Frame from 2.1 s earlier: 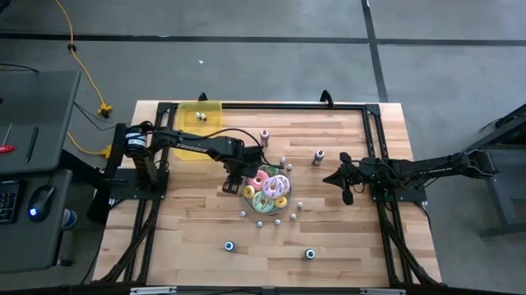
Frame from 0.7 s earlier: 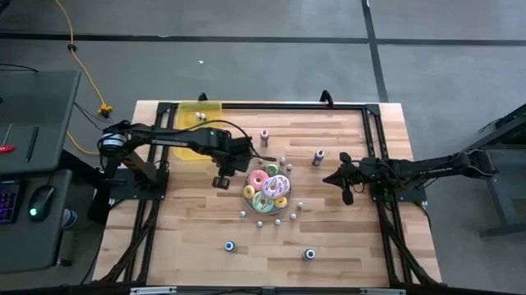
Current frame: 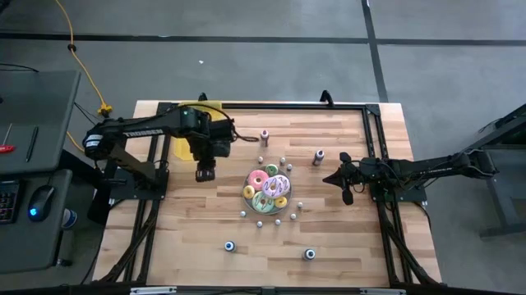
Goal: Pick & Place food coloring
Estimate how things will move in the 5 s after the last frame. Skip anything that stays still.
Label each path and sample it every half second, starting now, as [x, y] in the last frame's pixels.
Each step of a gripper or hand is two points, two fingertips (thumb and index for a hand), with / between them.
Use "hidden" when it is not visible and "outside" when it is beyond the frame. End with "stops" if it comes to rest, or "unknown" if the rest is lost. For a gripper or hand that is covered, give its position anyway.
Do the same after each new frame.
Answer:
human hand: outside outside outside [171, 289]/[158, 278] [180, 279]/[159, 258] [185, 270]/[161, 246] [189, 268]/[166, 243] [191, 266]/[168, 242] [189, 266]/[165, 243] [182, 271]/[157, 252] [172, 288]/[150, 275]
robot's left gripper: [211, 168]/[211, 170] [197, 143]/[199, 145] [192, 137]/[194, 138] [189, 124]/[191, 125] [192, 121]/[194, 122] [191, 113]/[193, 113] [190, 114]/[192, 114] [189, 116]/[195, 116] [188, 112]/[194, 112] [186, 104]/[193, 104] [201, 87]/[208, 90]

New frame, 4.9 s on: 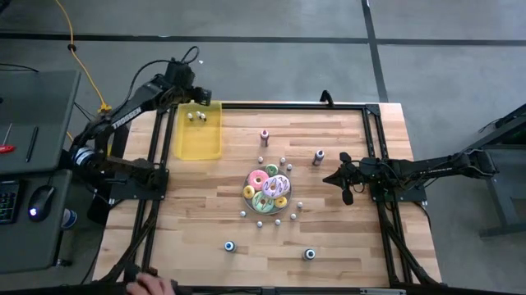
robot's left gripper: [196, 90]/[203, 92] [226, 97]/[231, 104] [234, 137]/[234, 145] [245, 153]/[242, 160] [257, 152]/[253, 163] [263, 150]/[258, 163] [262, 151]/[258, 163] [263, 152]/[259, 164] [262, 152]/[259, 164] [262, 155]/[260, 163] [261, 156]/[260, 162]

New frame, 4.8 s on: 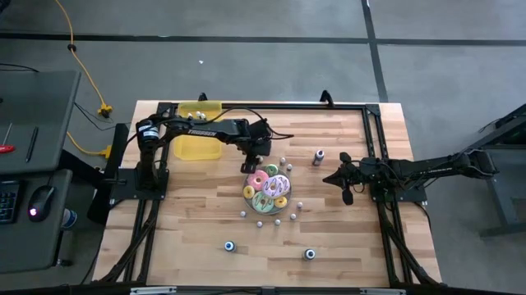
small white-capped food coloring bottle: [261, 160] [261, 160] [261, 160] [250, 163] [238, 167] [228, 170] hidden hidden hidden hidden hidden
human hand: outside outside outside outside outside outside outside outside [196, 291]/[182, 284] [201, 284]/[184, 271] [206, 277]/[187, 258]
robot's left gripper: [261, 156]/[260, 163] [261, 157]/[260, 161] [261, 158]/[260, 160] [261, 150]/[261, 152] [249, 152]/[248, 154] [226, 166]/[224, 168] [213, 156]/[213, 158] [203, 136]/[204, 137] [210, 125]/[211, 126] [210, 118]/[212, 119] [206, 113]/[208, 114]

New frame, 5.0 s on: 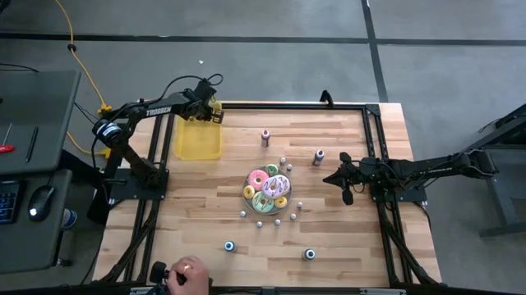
human hand: [206, 277]/[187, 257] [209, 276]/[189, 256] [209, 276]/[190, 256] [210, 275]/[191, 255] outside outside outside outside [245, 293]/[230, 288] stops
robot's left gripper: [206, 113]/[208, 114] [207, 113]/[210, 114] [207, 113]/[211, 114] [208, 99]/[213, 101] [229, 82]/[235, 90] [244, 110]/[247, 122] [254, 133]/[253, 146] [255, 127]/[255, 139] [261, 129]/[261, 140] [264, 126]/[265, 138] [265, 129]/[266, 139]

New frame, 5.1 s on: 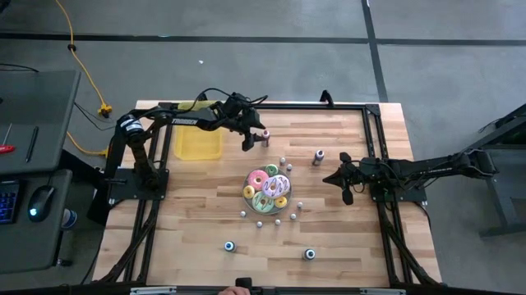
tall red food coloring bottle: [265, 138] [266, 138] [267, 139] [268, 139] [268, 139] [268, 139] [268, 139] [270, 133] [264, 124] [244, 120] [223, 116]
robot's left gripper: [265, 129]/[266, 139] [265, 133]/[266, 139] [267, 133]/[267, 138] [267, 132]/[267, 139] [268, 131]/[268, 140] [269, 131]/[270, 140] [270, 132]/[270, 139] [270, 130]/[271, 134] [271, 112]/[272, 117] [247, 107]/[248, 111] [221, 113]/[223, 117]

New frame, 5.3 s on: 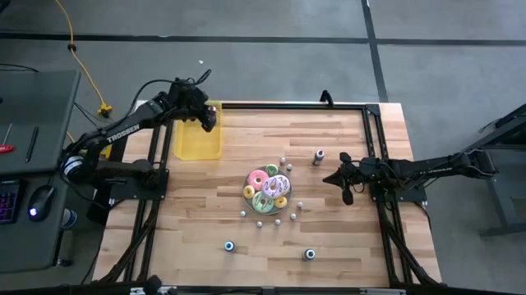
human hand: outside [174, 292]/[163, 285] [186, 289]/[172, 276] [193, 285]/[178, 269] [198, 283]/[183, 265] [198, 282]/[184, 265] [193, 284]/[181, 269] [171, 293]/[161, 286] outside outside outside
robot's left gripper: [211, 107]/[214, 110] [212, 99]/[215, 102] [212, 99]/[216, 100] [213, 97]/[217, 99] [215, 99]/[219, 100] [214, 98]/[220, 100] [214, 96]/[220, 99] [211, 72]/[219, 75] [232, 68]/[238, 75] [247, 131]/[245, 141] [264, 146]/[262, 154]

